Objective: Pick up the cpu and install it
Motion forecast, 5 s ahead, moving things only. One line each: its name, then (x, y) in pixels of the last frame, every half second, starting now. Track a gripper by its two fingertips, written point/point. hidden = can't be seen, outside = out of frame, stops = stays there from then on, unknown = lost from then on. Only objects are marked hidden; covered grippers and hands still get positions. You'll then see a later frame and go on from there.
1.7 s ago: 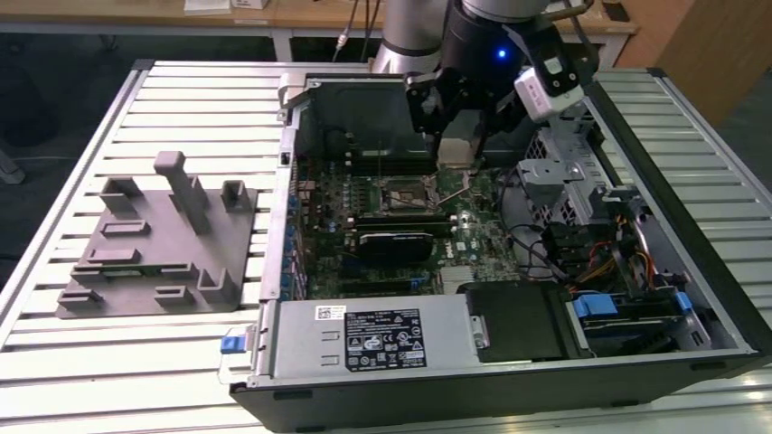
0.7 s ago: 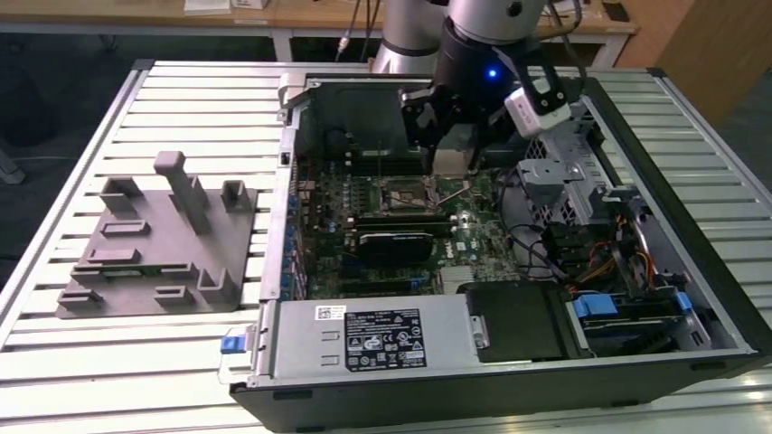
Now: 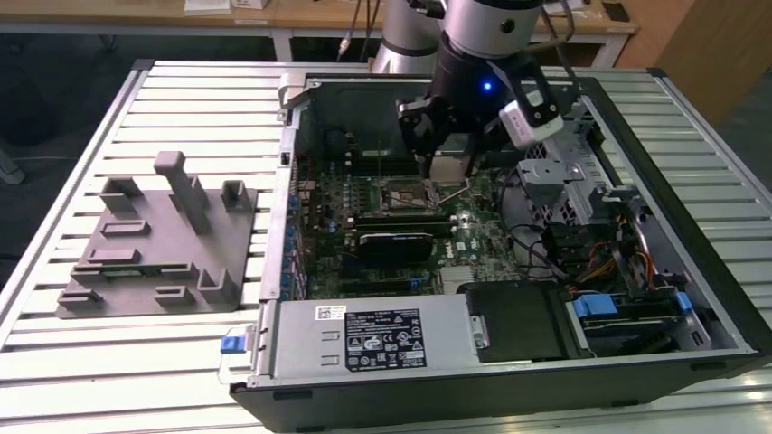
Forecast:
square silver CPU: (446, 170) (441, 174) (434, 176) (426, 176) (420, 175) (416, 174) stops
gripper: (459, 185)/(425, 186) (455, 189)/(422, 191) (447, 190)/(414, 192) (438, 190)/(406, 192) (432, 188)/(400, 191) (429, 185)/(398, 187) stops

